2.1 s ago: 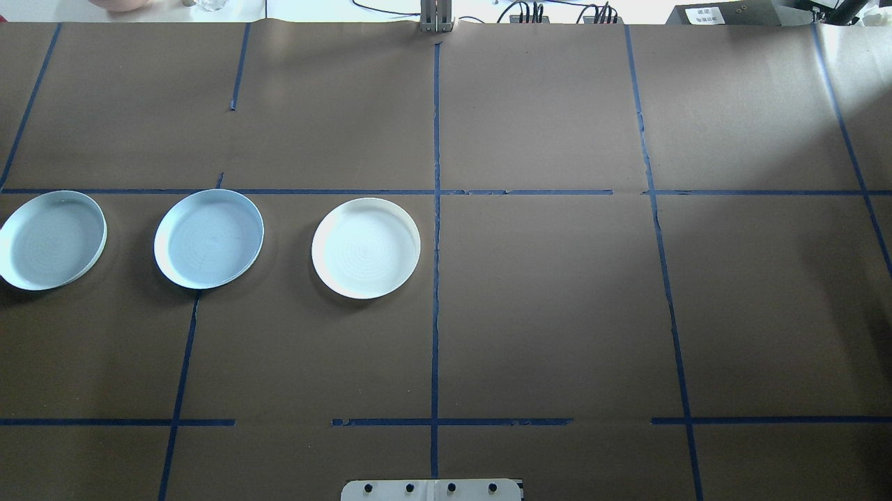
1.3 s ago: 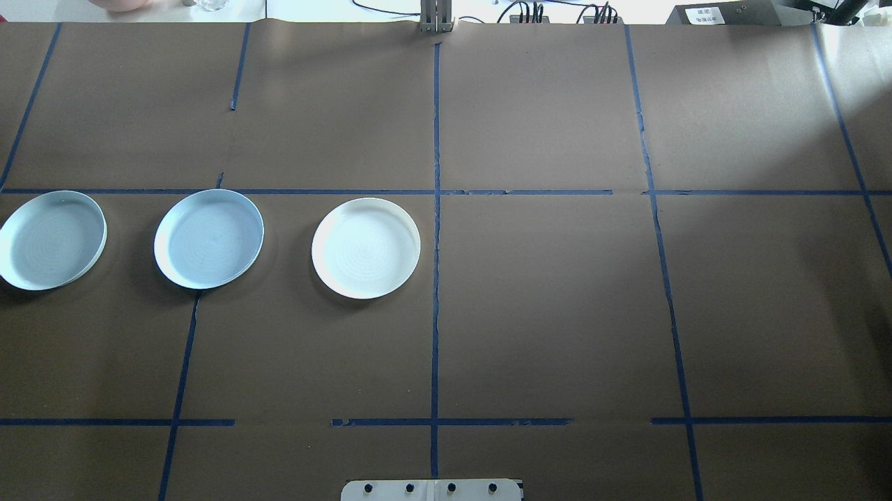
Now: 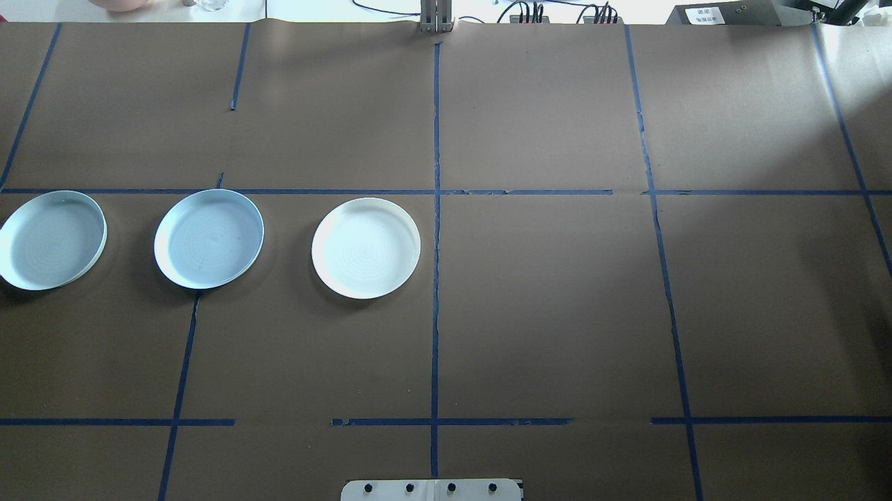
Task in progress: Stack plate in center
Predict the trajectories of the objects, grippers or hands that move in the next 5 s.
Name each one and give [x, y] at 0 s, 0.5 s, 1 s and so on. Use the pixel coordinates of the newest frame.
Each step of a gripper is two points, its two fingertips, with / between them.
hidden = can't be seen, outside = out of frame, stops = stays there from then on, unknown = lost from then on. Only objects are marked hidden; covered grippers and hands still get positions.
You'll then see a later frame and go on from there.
pale blue plate: [52, 239] [52, 239] [52, 239] [53, 240] [59, 240] [71, 237] [91, 224] [143, 216] [189, 222] [204, 228] [206, 230]
gripper: outside outside [19, 229]/[0, 236] [23, 239]/[4, 244] [21, 241]/[13, 244] [29, 235]/[22, 238] [49, 219]/[43, 222] [102, 211]/[95, 214] [148, 218]/[141, 221] [162, 225]/[155, 228] [164, 227]/[157, 230]

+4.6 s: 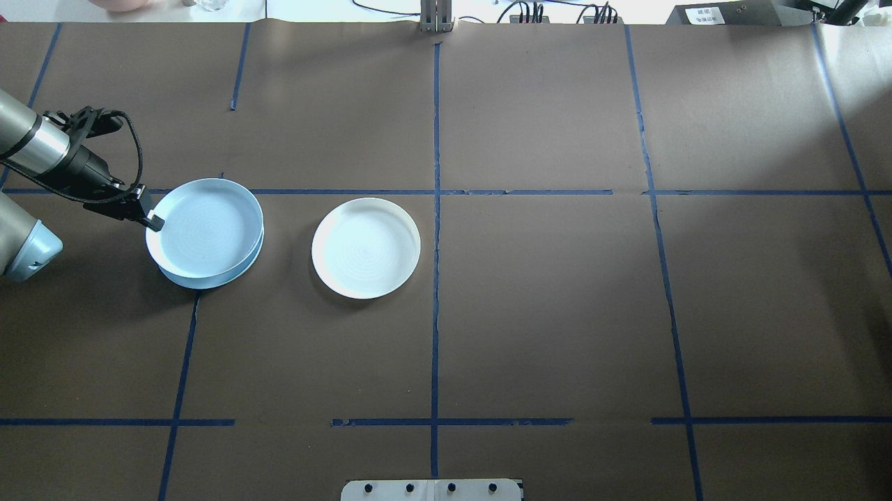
white plate: [365, 248] [365, 248] [365, 248] [365, 248] [365, 248] [365, 248] [365, 248] [368, 247] [375, 236] [324, 216] [259, 216]
gripper: [163, 225]/[156, 228] [164, 227]/[157, 231] [176, 215]/[153, 221] [198, 202]/[157, 210] [266, 192]/[223, 202] [318, 218]/[274, 230] [337, 239]/[299, 250] [333, 251]/[315, 257] [327, 243]/[322, 245] [276, 224]/[270, 227] [210, 222]/[204, 225]

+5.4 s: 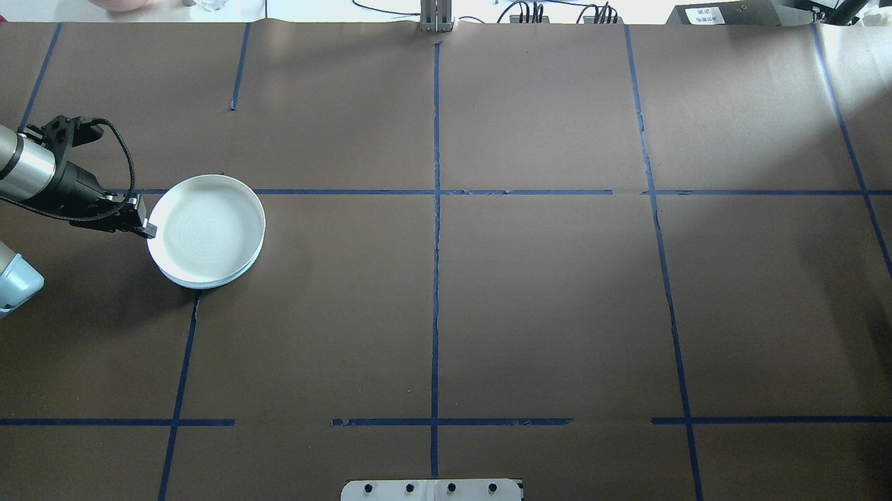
gripper: [156, 232]/[151, 235] [148, 232]/[142, 235] [144, 232]/[139, 235] [145, 232]/[139, 234] [147, 230]/[141, 232] [152, 226]/[136, 231] [135, 213]/[99, 221] [42, 185]/[9, 189] outside outside outside

